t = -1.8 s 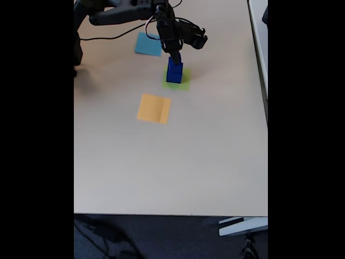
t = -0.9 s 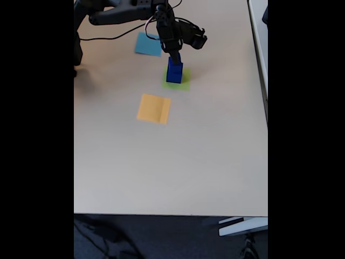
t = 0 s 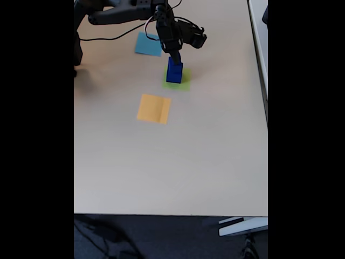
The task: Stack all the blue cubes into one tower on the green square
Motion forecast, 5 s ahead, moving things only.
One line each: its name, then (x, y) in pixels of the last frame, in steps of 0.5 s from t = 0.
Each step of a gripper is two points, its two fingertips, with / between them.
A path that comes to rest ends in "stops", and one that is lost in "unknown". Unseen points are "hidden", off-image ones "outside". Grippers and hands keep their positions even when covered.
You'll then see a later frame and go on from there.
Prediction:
gripper: (175, 58)/(176, 62) (175, 58)/(176, 66) (174, 58)/(177, 73) (178, 55)/(181, 71) (189, 42)/(191, 53) (194, 38)/(194, 38) (187, 67)/(187, 67) (182, 70)/(182, 70) (178, 72)/(178, 72) stops

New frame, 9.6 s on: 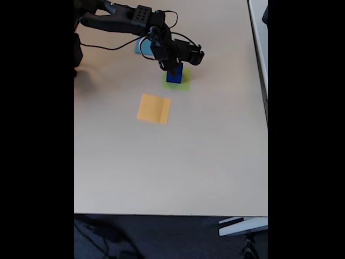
gripper: (176, 74)/(176, 74) (174, 73)/(174, 73) (174, 73)/(174, 73) (173, 74)/(174, 74) (174, 74)/(174, 74) (171, 75)/(171, 75) (165, 68)/(165, 68) (140, 35)/(140, 35) (121, 35)/(121, 35) (118, 46)/(118, 46) (125, 51)/(125, 51)

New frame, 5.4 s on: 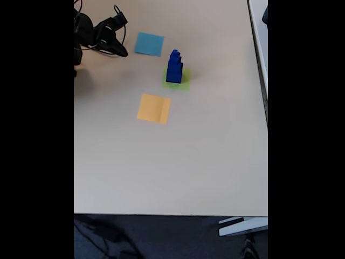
gripper: (127, 56)/(127, 56) (121, 60)/(121, 60) (120, 63)/(120, 63) stops

